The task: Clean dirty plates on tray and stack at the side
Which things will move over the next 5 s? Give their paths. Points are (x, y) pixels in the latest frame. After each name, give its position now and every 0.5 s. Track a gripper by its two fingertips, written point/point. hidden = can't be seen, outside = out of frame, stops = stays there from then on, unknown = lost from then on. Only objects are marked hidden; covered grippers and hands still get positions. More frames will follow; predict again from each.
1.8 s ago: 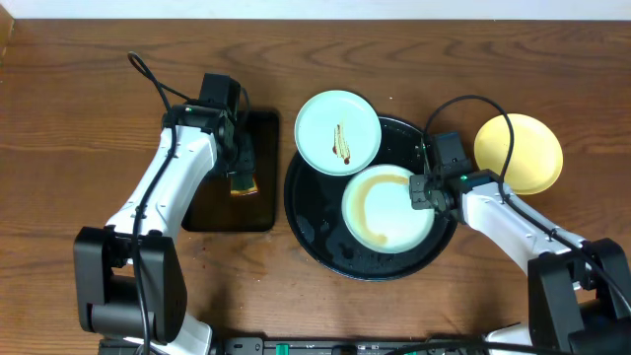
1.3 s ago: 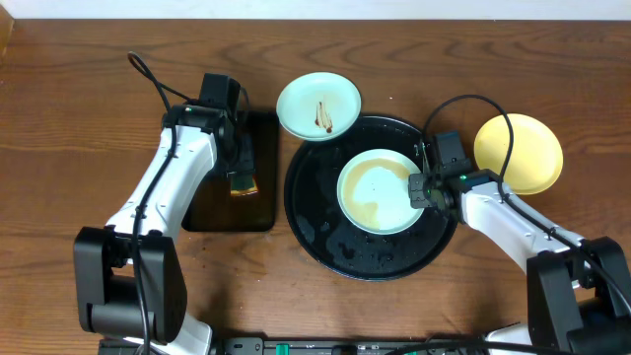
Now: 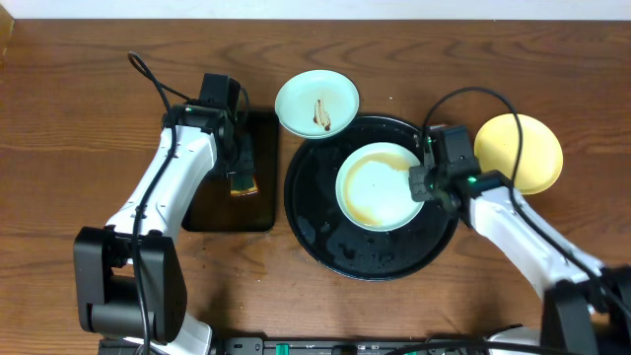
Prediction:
pale green plate with yellowish liquid: (381, 186) (397, 177) (412, 156) (415, 144) (424, 136) (488, 135) (506, 140) (509, 145) (511, 151) stops
robot's right gripper: (424, 172)/(424, 172) (439, 154)/(439, 154) (441, 133)/(441, 133) (446, 122)/(446, 122) (456, 117)/(456, 117) (545, 128)/(545, 128) (558, 153)/(563, 155) (492, 131)/(499, 132) (403, 92)/(419, 92) (342, 117)/(360, 122) (342, 120)/(355, 126)

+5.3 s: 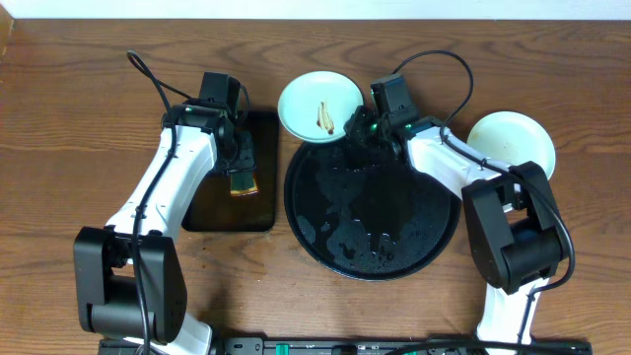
pale green plate with sauce stain: (320, 106) (319, 126) (335, 150) (369, 168) (368, 188) (361, 192) (361, 192) (358, 190) (352, 181) (369, 180) (377, 179)
robot's left gripper: (218, 166)/(245, 162) (218, 166)/(245, 162) (218, 166)/(245, 162) (218, 166)/(245, 163) (218, 166)/(245, 163) (218, 166)/(245, 162) (218, 166)/(245, 162) (218, 166)/(245, 162) (218, 166)/(245, 162) (219, 161)/(246, 157) (229, 177)/(249, 175)
robot's right gripper: (346, 128)/(355, 132) (354, 147)/(354, 147) (377, 166)/(377, 166) (413, 171)/(413, 171) (409, 194)/(410, 194) (394, 184)/(406, 186) (376, 139)/(396, 128) (370, 167)/(381, 159) (397, 175)/(397, 175) (419, 185)/(419, 185) (419, 185)/(419, 185)

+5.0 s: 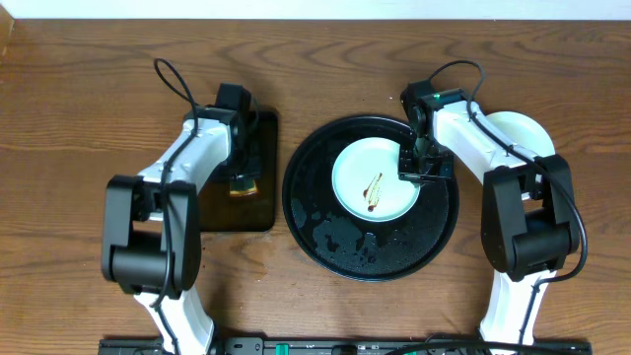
orange and green sponge: (243, 179) (241, 179) (240, 179) (242, 179) (244, 178) (244, 178) (244, 178) (245, 180) (246, 172) (248, 164) (247, 151)
robot's left gripper: (229, 177)/(249, 175) (233, 177)/(246, 175) (227, 175)/(251, 172) (239, 182)/(242, 182) (228, 176)/(250, 172) (230, 175)/(250, 172) (240, 173)/(242, 173) (241, 179)/(242, 178) (243, 171)/(245, 171) (243, 170)/(245, 169) (243, 149)/(245, 149)

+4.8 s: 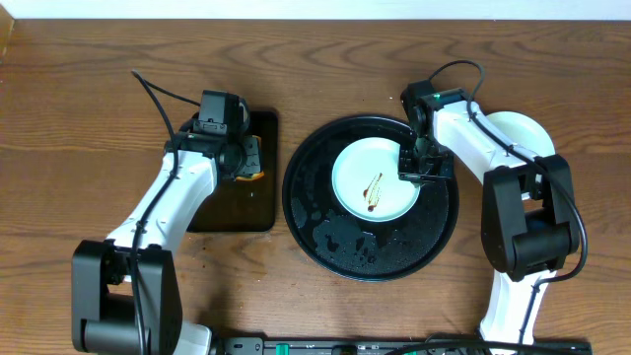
orange and green sponge: (248, 159) (245, 140) (249, 154) (282, 167) (342, 168) (379, 174) (378, 182) (375, 179) (380, 171) (386, 176) (346, 172)
robot's left gripper: (245, 160)/(247, 160) (236, 135)/(238, 135) (237, 145)/(239, 145) (268, 167)/(269, 167) (335, 165)/(337, 165) (378, 178)/(380, 178) (383, 184)/(384, 184) (351, 181)/(353, 182) (380, 170)/(381, 171) (384, 177)/(385, 178) (352, 169)/(354, 169)

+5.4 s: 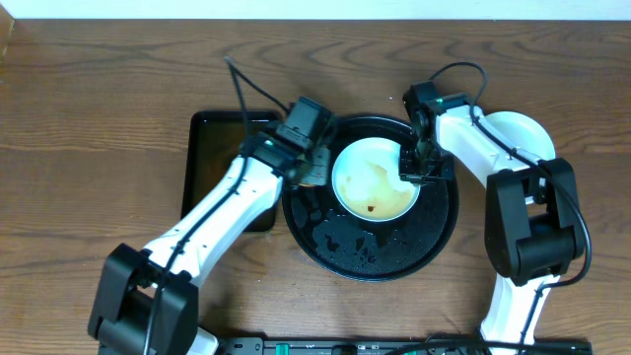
pale green plate with sauce stain: (377, 179) (374, 176) (370, 171) (368, 168) (371, 168) (373, 168) (373, 168) (366, 167) (366, 159) (382, 154) (397, 160)
orange and green sponge: (313, 169) (276, 165) (268, 176) (271, 183) (271, 177) (271, 174) (271, 174) (271, 174) (271, 174) (271, 174) (279, 171)
robot's left gripper: (307, 164)/(309, 165) (255, 154)/(257, 154) (267, 173)/(269, 172) (270, 184)/(272, 184) (267, 170)/(269, 170) stops
robot's right gripper: (417, 183)/(418, 184) (415, 178)/(415, 178) (409, 173)/(409, 173) (407, 171)/(407, 171) (424, 161)/(424, 161) (424, 153)/(427, 153) (411, 159)/(416, 160) (408, 163)/(408, 163) (401, 157)/(401, 157) (441, 139)/(441, 139) (442, 155)/(442, 155)

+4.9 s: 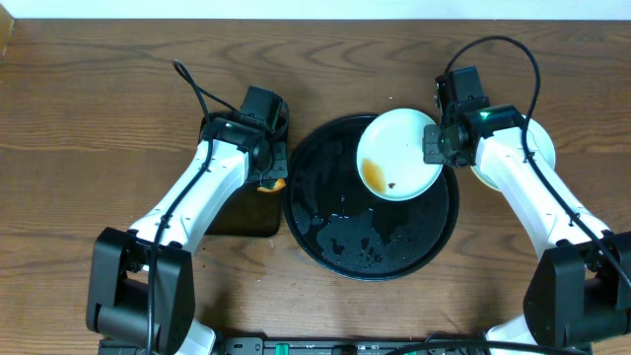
pale green plate with sauce stain: (400, 155) (383, 178) (376, 183) (374, 184) (372, 184) (372, 185) (374, 186) (374, 185) (370, 180) (388, 161) (406, 144)
orange and green sponge: (271, 174) (311, 163) (361, 177) (356, 180) (350, 183) (324, 180) (283, 172) (251, 168) (254, 181) stops
robot's left gripper: (267, 170)/(268, 170) (307, 164)/(309, 164) (356, 177)/(357, 177) (370, 195)/(372, 195) (337, 183)/(339, 183) (335, 164)/(337, 164) (267, 163)/(269, 163) (248, 168)/(250, 168) (237, 178)/(267, 179) (230, 169)/(265, 170) (230, 169)/(265, 170)
robot's right gripper: (443, 150)/(443, 150) (425, 183)/(425, 183) (418, 189)/(418, 189) (418, 191)/(418, 191) (417, 192)/(417, 192) (416, 194)/(416, 194) (417, 191)/(420, 192) (414, 194)/(417, 195) (412, 183)/(412, 183) (418, 153)/(418, 153) (448, 129)/(448, 129)

